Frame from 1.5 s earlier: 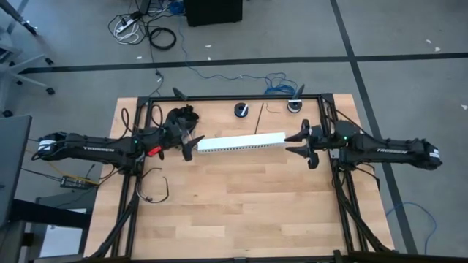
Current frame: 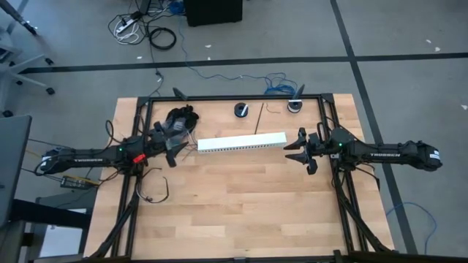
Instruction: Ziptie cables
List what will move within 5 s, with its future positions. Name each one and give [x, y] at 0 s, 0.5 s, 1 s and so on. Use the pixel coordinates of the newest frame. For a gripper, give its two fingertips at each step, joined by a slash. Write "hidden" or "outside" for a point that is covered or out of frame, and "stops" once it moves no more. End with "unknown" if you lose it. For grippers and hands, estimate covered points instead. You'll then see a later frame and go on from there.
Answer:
robot's left gripper: [184, 132]/[189, 142] [182, 133]/[187, 143] [182, 135]/[185, 146] [185, 141]/[187, 153] stops

